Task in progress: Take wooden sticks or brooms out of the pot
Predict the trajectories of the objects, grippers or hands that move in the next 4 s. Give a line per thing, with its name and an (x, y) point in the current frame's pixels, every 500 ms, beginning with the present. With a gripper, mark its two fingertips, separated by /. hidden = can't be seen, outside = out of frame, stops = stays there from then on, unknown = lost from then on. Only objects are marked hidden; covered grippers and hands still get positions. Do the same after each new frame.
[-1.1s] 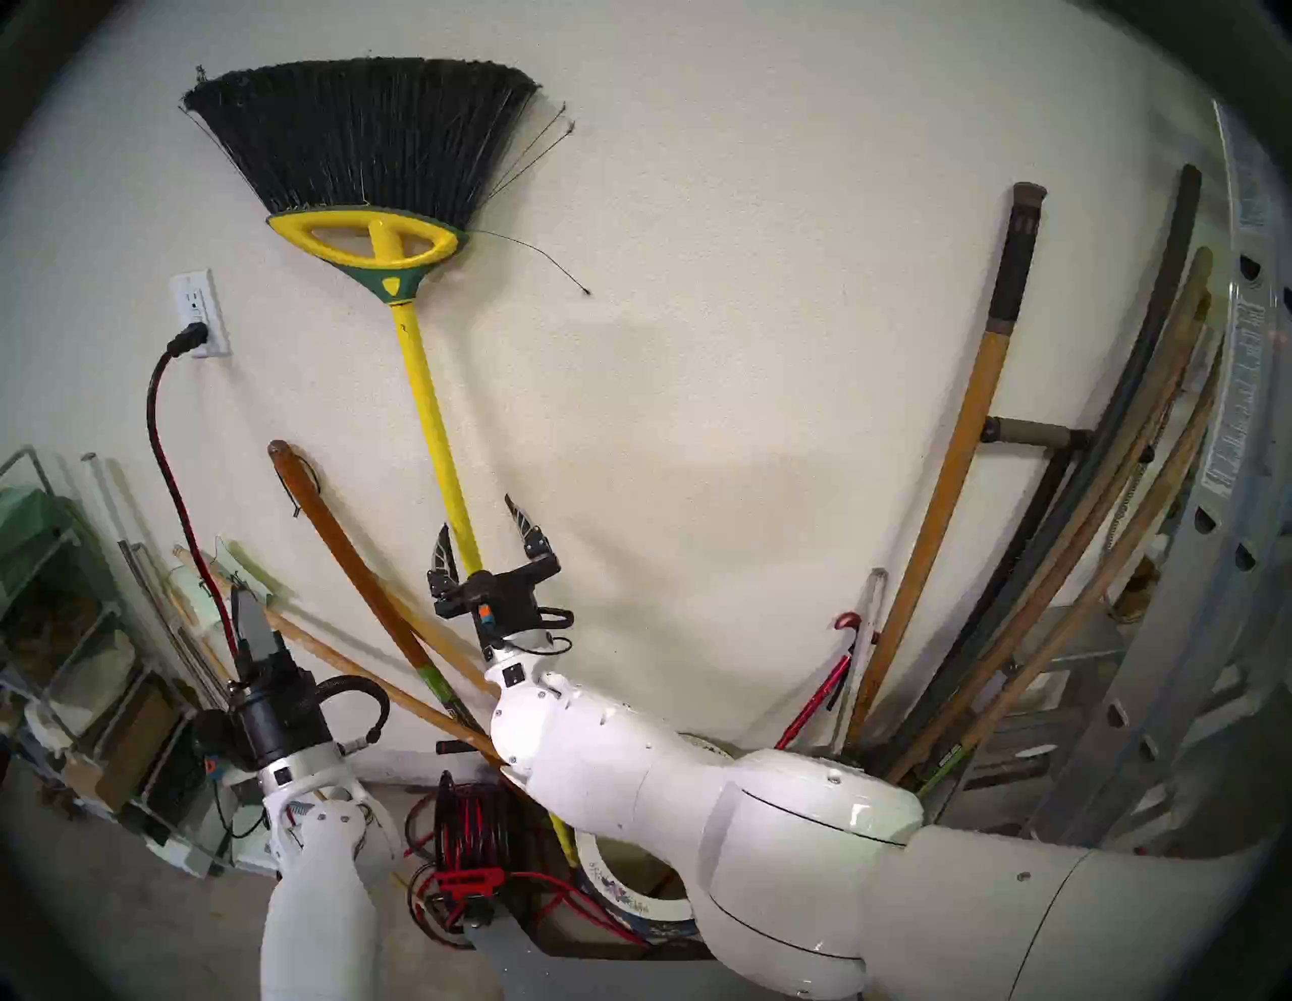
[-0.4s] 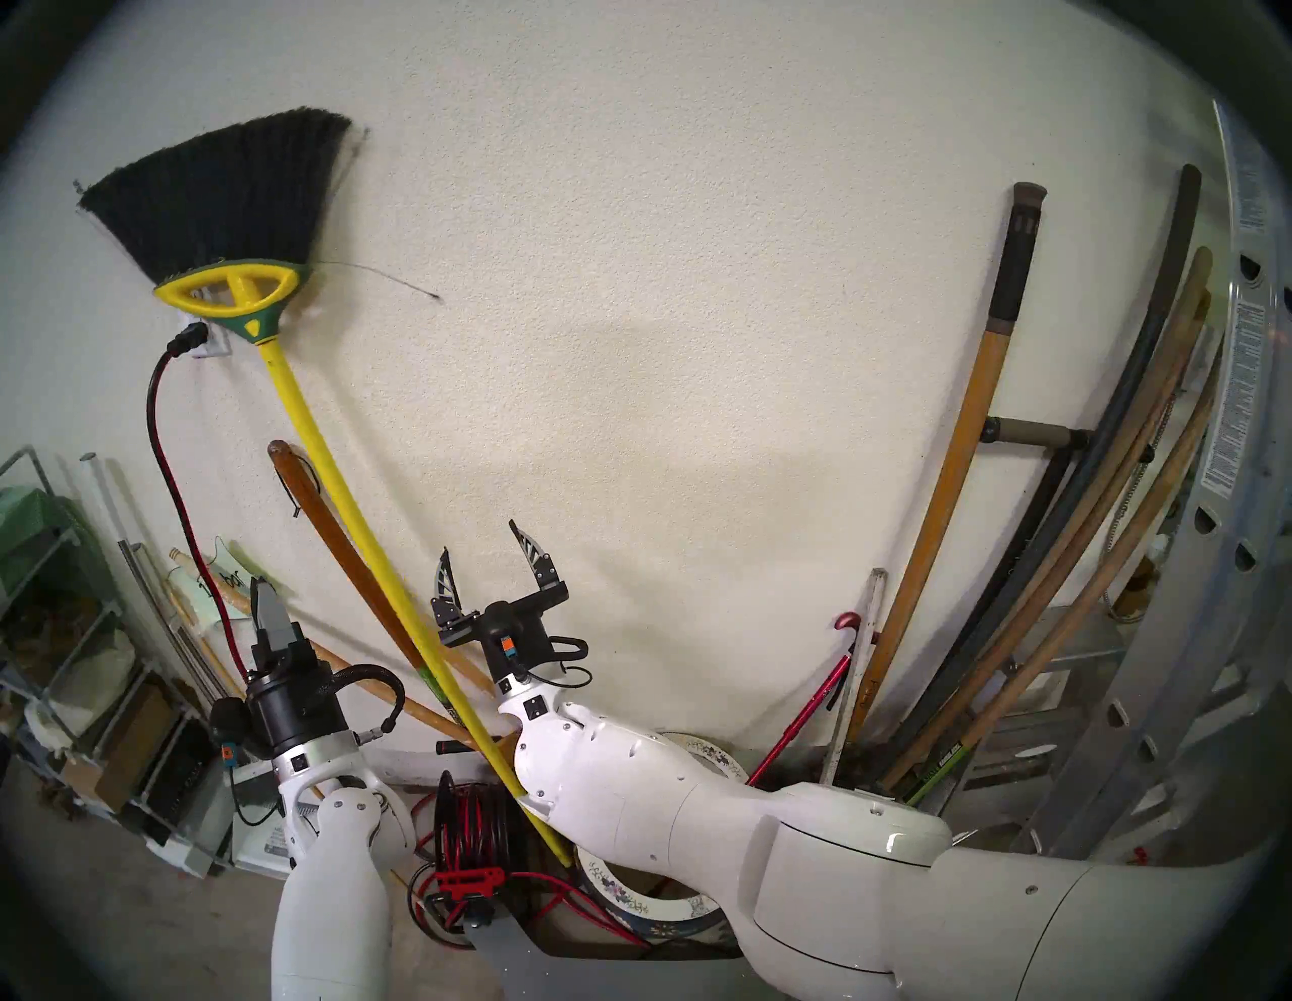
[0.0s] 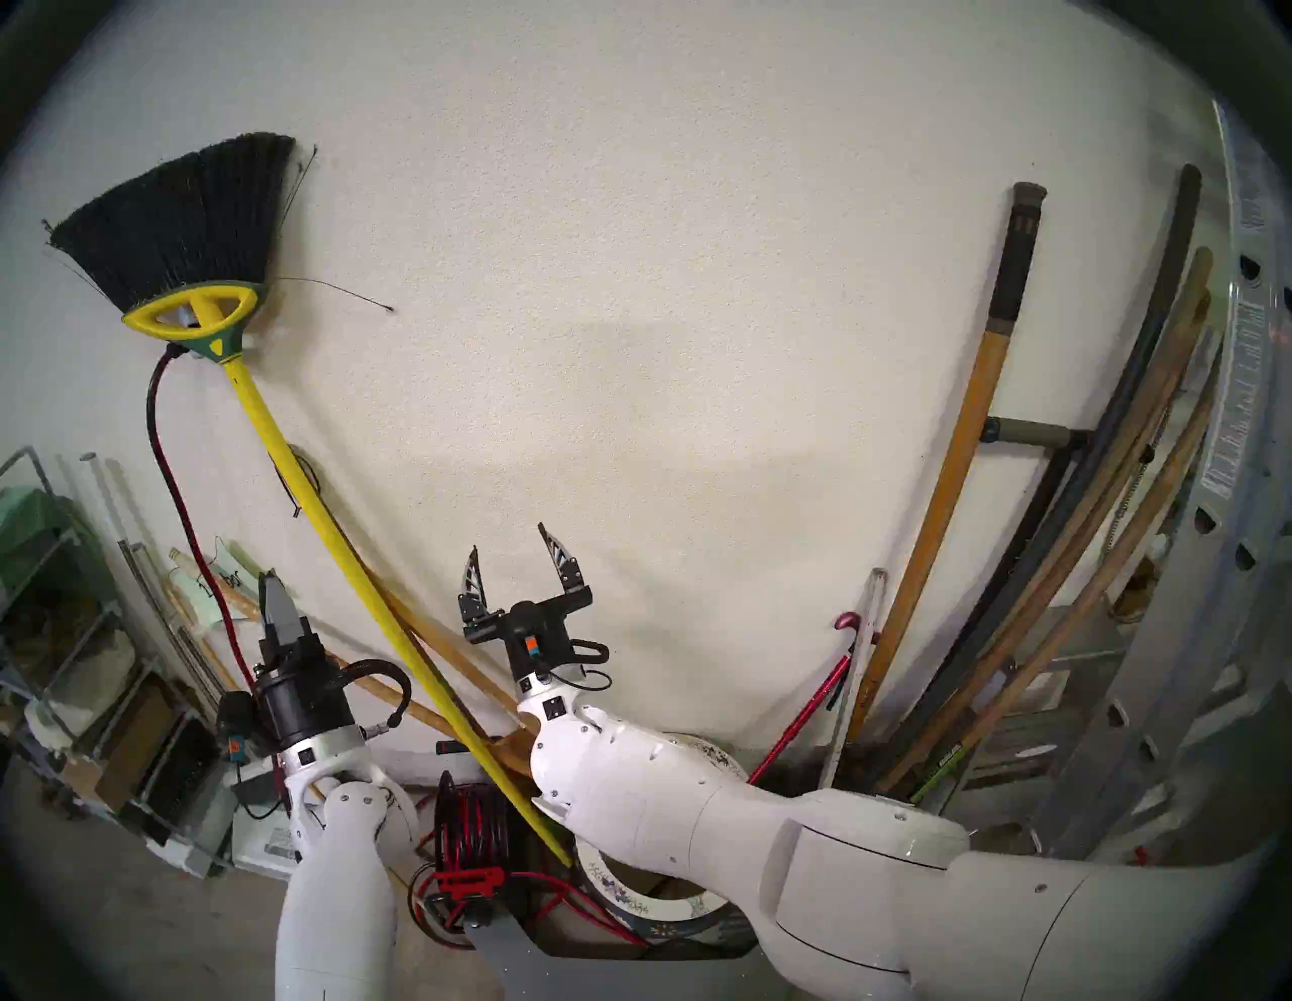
robot's left gripper: (265, 576)/(265, 575) (270, 572)/(271, 571) (314, 542)/(315, 541) (374, 499)/(375, 498) (406, 459)/(408, 459) (428, 447)/(430, 447) (415, 432)/(417, 431) (418, 421)/(421, 420) (423, 415)/(425, 414)
robot's right gripper: (541, 529)/(479, 548) (581, 497)/(512, 505) (633, 424)/(559, 429) (773, 375)/(698, 372) (939, 359)/(863, 348) (1043, 357)/(963, 342) (1065, 385)/(982, 371) (1102, 406)/(1016, 391) (1143, 438)/(1061, 417)

